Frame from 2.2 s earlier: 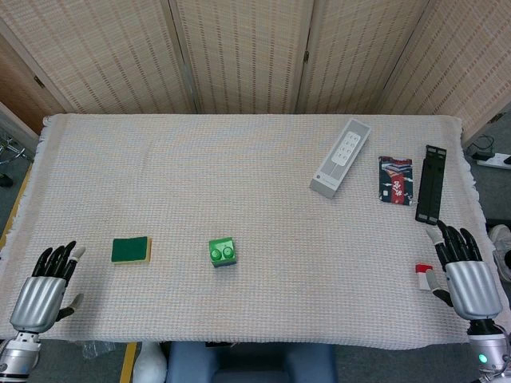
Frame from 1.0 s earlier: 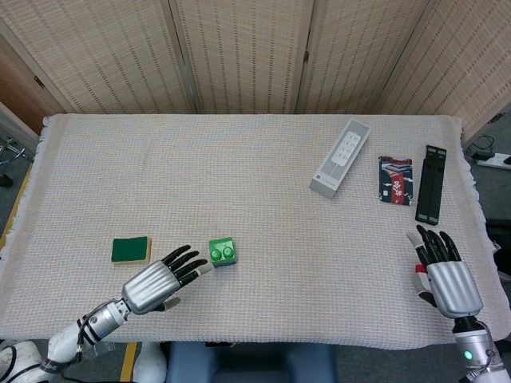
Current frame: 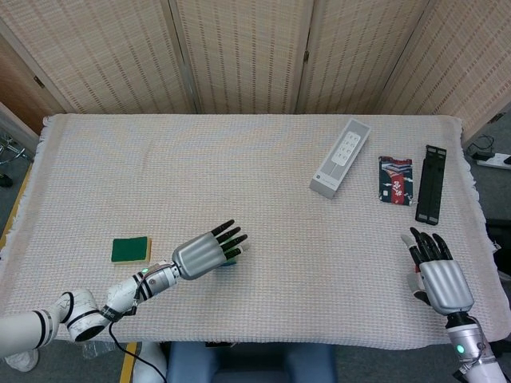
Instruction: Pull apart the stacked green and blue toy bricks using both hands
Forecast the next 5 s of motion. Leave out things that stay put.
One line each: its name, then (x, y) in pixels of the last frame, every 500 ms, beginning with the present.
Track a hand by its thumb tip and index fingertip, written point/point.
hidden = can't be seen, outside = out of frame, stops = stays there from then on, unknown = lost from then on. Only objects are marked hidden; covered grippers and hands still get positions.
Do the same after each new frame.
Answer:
left robot hand: (214, 267)/(248, 246) (220, 266)/(252, 246) (216, 263)/(246, 244) (208, 262)/(236, 242) (202, 262)/(228, 241) (204, 263)/(228, 244) (207, 264)/(231, 246) (208, 266)/(228, 248) (209, 268)/(230, 249) (211, 268)/(233, 248) (210, 265)/(232, 243)
right robot hand: (410, 275)/(402, 235) (408, 275)/(401, 235) (407, 276)/(399, 236) (405, 277)/(397, 237) (404, 278)/(395, 237) (401, 278)/(392, 239) (399, 280)/(389, 240) (398, 280)/(388, 240) (397, 281)/(388, 241) (395, 282)/(385, 244) (393, 282)/(382, 245)

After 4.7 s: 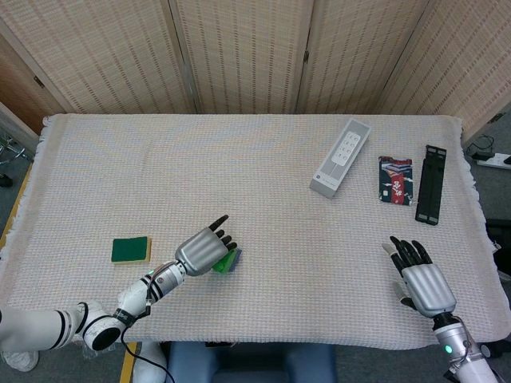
green toy brick: (222, 258) (220, 251) (219, 251) (225, 252) (228, 247) (233, 247) (237, 247) (233, 246) (235, 251) stops
blue toy brick: (229, 259) (229, 251) (229, 251) (236, 253) (240, 248) (246, 247) (249, 247) (246, 247) (248, 251) stops
left robot hand: (211, 268)/(234, 247) (209, 263)/(231, 239) (209, 263)/(231, 239) (217, 266)/(237, 237) (221, 262)/(239, 231) (227, 262)/(244, 230) (230, 263)/(247, 230) (228, 262)/(244, 229) (228, 266)/(245, 235) stops
right robot hand: (394, 282)/(383, 245) (393, 282)/(382, 245) (361, 282)/(347, 246) (323, 282)/(312, 241) (305, 274)/(302, 231) (288, 271)/(287, 228) (269, 270)/(269, 227) (260, 267)/(262, 224) (253, 269)/(250, 229) (252, 268)/(250, 235) (250, 269)/(249, 237)

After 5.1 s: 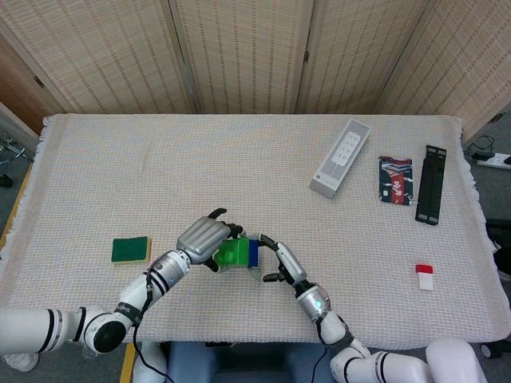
green toy brick: (233, 252) (232, 250) (233, 249) (229, 242) (209, 234) (178, 227) (154, 223) stops
blue toy brick: (246, 253) (245, 251) (247, 249) (256, 247) (278, 243) (314, 240) (332, 242) (331, 236) (333, 218) stops
left robot hand: (227, 268)/(244, 235) (227, 266)/(244, 234) (228, 265)/(244, 232) (223, 259)/(240, 226) (203, 249)/(220, 218) (172, 241)/(188, 213) (149, 238)/(163, 208) (144, 239)/(158, 203) (142, 243)/(158, 197) (133, 267)/(148, 216) (110, 283)/(117, 236)
right robot hand: (250, 269)/(249, 237) (249, 266)/(248, 235) (253, 265)/(250, 233) (264, 262)/(261, 231) (288, 259)/(285, 227) (324, 256)/(319, 224) (342, 258)/(337, 227) (342, 260)/(335, 226) (354, 260)/(347, 217) (395, 265)/(386, 221) (408, 274)/(406, 229)

